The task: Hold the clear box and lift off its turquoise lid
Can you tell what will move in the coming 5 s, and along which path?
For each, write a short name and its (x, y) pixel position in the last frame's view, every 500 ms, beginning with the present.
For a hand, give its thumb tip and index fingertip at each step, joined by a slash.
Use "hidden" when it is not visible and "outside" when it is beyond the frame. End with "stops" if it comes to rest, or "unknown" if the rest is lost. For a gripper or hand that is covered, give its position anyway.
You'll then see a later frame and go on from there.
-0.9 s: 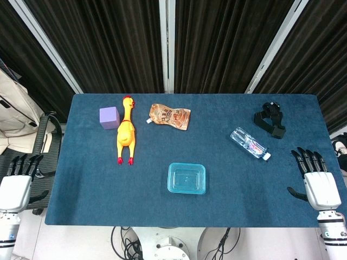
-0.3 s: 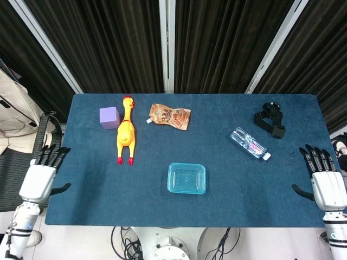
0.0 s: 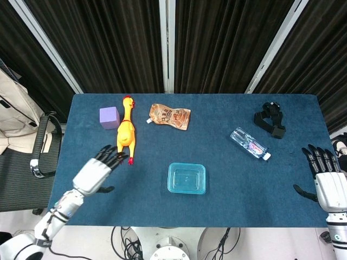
left robot hand: (113, 188)/(128, 156) (162, 199)/(184, 170) (171, 193)/(191, 162) (172, 192)/(192, 160) stops
right robot hand: (294, 186)/(303, 148) (295, 188)/(303, 151) (296, 189)/(305, 152) (297, 190)/(306, 154) (294, 192)/(302, 155) (252, 193)/(252, 159) (217, 194)/(210, 163) (204, 194)/(195, 164) (203, 193)/(194, 164) (203, 191)/(194, 163) (201, 190)/(194, 164)

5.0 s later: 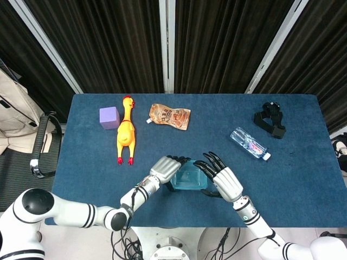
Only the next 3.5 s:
turquoise lid: (189, 174) (189, 174) (190, 174) (191, 177) (191, 174) (193, 172) (219, 158) (230, 155)
left robot hand: (174, 191)/(190, 159) (175, 191)/(190, 159) (175, 192)/(190, 159) (176, 194)/(194, 162) (172, 192)/(191, 159) (168, 187)/(185, 153) (144, 173)/(153, 138) (105, 163)/(103, 127)
right robot hand: (201, 190)/(194, 164) (201, 190)/(197, 176) (199, 188)/(198, 177) (206, 189)/(202, 181) (208, 188)/(204, 181) (211, 187)/(206, 180) (231, 176)/(228, 168) (246, 174)/(242, 152)

